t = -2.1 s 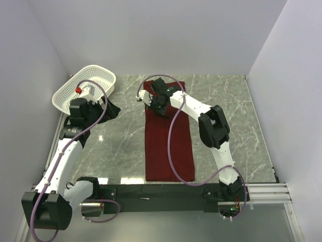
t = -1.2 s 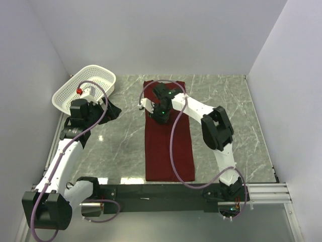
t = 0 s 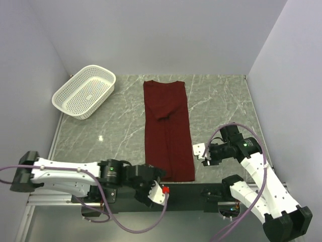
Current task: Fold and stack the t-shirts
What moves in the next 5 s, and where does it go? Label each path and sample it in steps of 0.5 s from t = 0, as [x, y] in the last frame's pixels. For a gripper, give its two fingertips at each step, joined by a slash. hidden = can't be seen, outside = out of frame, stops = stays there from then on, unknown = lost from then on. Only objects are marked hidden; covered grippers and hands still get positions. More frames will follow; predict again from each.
robot's left gripper: [161, 175]/[153, 195] [151, 176]/[145, 187] [152, 171]/[149, 181] [152, 175]/[148, 184] [153, 176]/[150, 184] [153, 176]/[150, 183] [154, 177]/[152, 182] [154, 175]/[152, 182] [147, 159]/[147, 167] [146, 162]/[145, 169] [149, 168]/[146, 177]
robot's right gripper: [201, 162]/[200, 154] [199, 162]/[197, 154] [198, 163]/[196, 155] [197, 165]/[195, 157] [195, 180]/[190, 173] [192, 178]/[187, 170] [192, 179]/[187, 171] stops

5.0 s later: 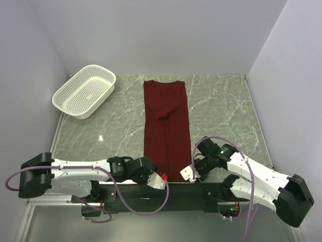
dark red t-shirt: [167, 133] [167, 133] [167, 133] [167, 133] [167, 133] [167, 132] [167, 130] [167, 123] [167, 117] [167, 114] [167, 112]
robot's left gripper: [148, 169]/[146, 177] [148, 172]/[145, 181] [147, 174]/[147, 174] [146, 175]/[146, 175] [147, 176]/[147, 176] [147, 175]/[147, 175] [149, 176]/[149, 176] [153, 152]/[153, 152] [153, 124]/[153, 124] [151, 112]/[151, 112] [150, 110]/[150, 110]
robot's right gripper: [192, 181]/[187, 173] [192, 180]/[187, 173] [191, 181]/[186, 173] [189, 183]/[184, 176] [188, 183]/[185, 179] [186, 180]/[186, 180] [186, 169]/[186, 169] [185, 150]/[185, 150] [183, 125]/[183, 125] [183, 111]/[183, 111] [182, 108]/[182, 108]

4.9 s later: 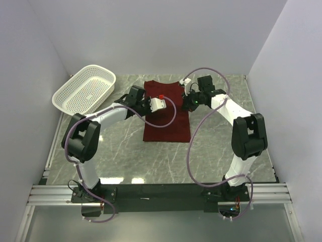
robot's left gripper: [150, 111]/[150, 111] [150, 108]/[150, 108] [150, 106]/[150, 106] [142, 89]/[149, 99] [143, 116]/[147, 133] [149, 132]/[149, 146] [148, 133]/[148, 140] [148, 136]/[148, 136] stops
robot's right gripper: [182, 108]/[182, 108] [183, 107]/[183, 107] [183, 105]/[183, 105] [183, 103]/[190, 98] [192, 134]/[191, 123] [191, 142]/[189, 131] [187, 143]/[184, 133] [187, 145]/[184, 134] [186, 146]/[183, 136] [185, 143]/[184, 136] [184, 137]/[184, 137]

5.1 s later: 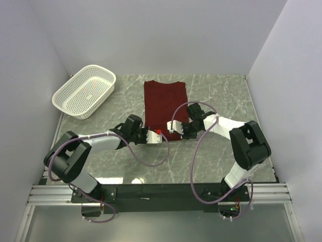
dark red t-shirt: [167, 112] [170, 126] [171, 136] [171, 128] [171, 122] [171, 119] stops
robot's left gripper: [148, 136]/[148, 136] [154, 151]/[154, 151] [153, 157]/[153, 157] [152, 113]/[152, 113] [152, 105]/[152, 105] [153, 103]/[153, 103] [149, 82]/[157, 93] [137, 94]/[150, 102] [140, 110]/[153, 116] [139, 110]/[152, 115] [136, 115]/[149, 118]
robot's right gripper: [184, 137]/[184, 137] [189, 147]/[189, 147] [194, 152]/[194, 152] [186, 112]/[186, 112] [184, 105]/[184, 105] [186, 105]/[186, 105] [187, 103]/[193, 99] [179, 118]/[182, 117] [188, 114]/[193, 113] [190, 113]/[197, 112] [186, 117]/[194, 118]

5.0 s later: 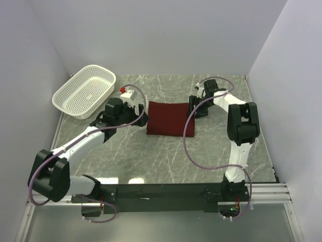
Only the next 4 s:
dark red t-shirt: [171, 119] [171, 119] [187, 113] [221, 104] [229, 102] stops
robot's left gripper: [136, 115]/[149, 118] [134, 116]/[147, 119] [133, 118]/[147, 122] [133, 121]/[146, 124] [132, 121]/[146, 125] [116, 109]/[132, 110] [91, 112]/[109, 108] [88, 116]/[107, 113] [88, 116]/[107, 113]
robot's right gripper: [186, 117]/[195, 118] [186, 116]/[190, 117] [202, 108]/[202, 108] [244, 98]/[244, 98] [246, 93]/[256, 91] [222, 101]/[232, 97] [233, 108]/[253, 108] [243, 109]/[262, 116] [245, 110]/[264, 117]

